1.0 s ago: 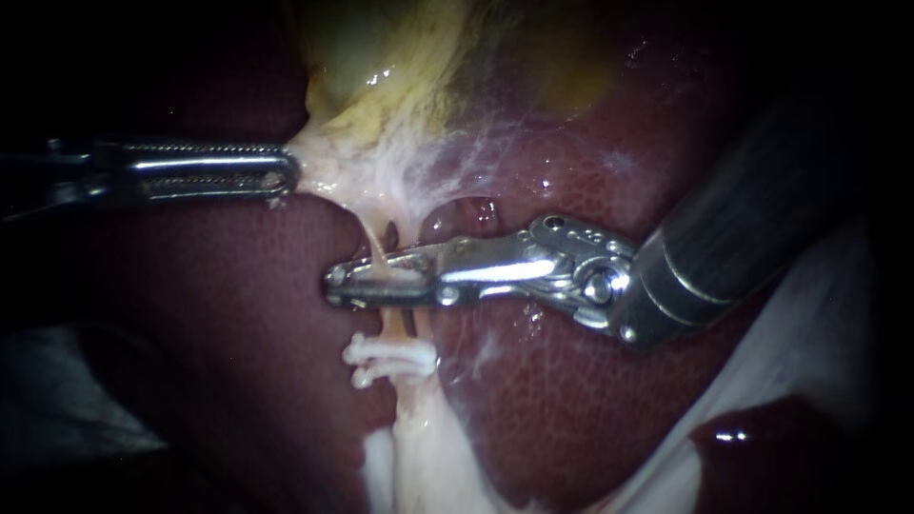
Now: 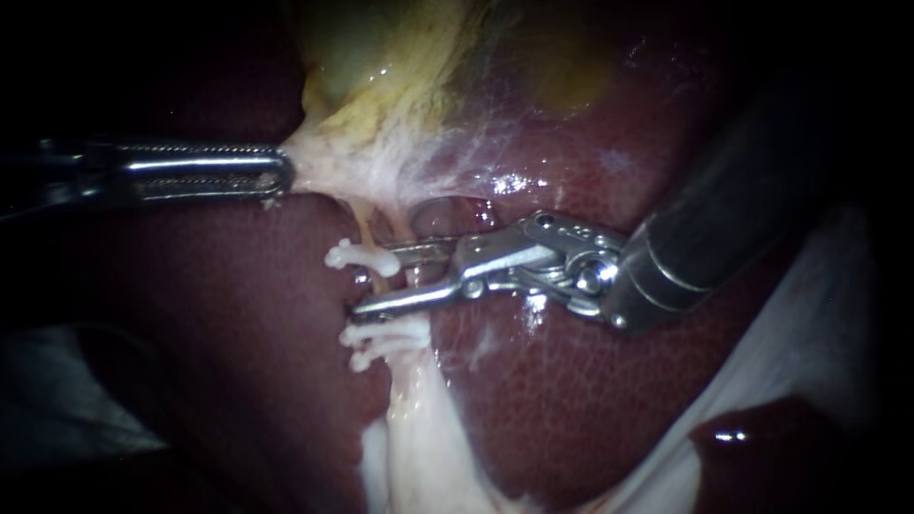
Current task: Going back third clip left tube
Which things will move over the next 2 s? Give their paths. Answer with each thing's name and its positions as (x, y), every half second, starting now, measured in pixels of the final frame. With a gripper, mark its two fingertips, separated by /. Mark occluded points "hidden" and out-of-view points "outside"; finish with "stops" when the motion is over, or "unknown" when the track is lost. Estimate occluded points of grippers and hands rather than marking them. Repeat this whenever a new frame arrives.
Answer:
white surgical clip: (361, 257) (354, 258) (354, 258) (377, 269) (390, 276)
white surgical clip: (383, 334) (374, 334) (374, 334) (389, 344) (398, 350)
white surgical clip: (386, 351) (378, 353) (378, 353) (393, 363) (401, 370)
left gripper: (290, 161)/(290, 180) (277, 157)/(278, 176) (277, 153)/(278, 171) (314, 154)/(315, 171) (336, 154)/(337, 171)
right gripper: (353, 256)/(351, 313) (458, 247)/(464, 327) (564, 254)/(567, 344) (568, 250)/(570, 340) (570, 247)/(571, 337)

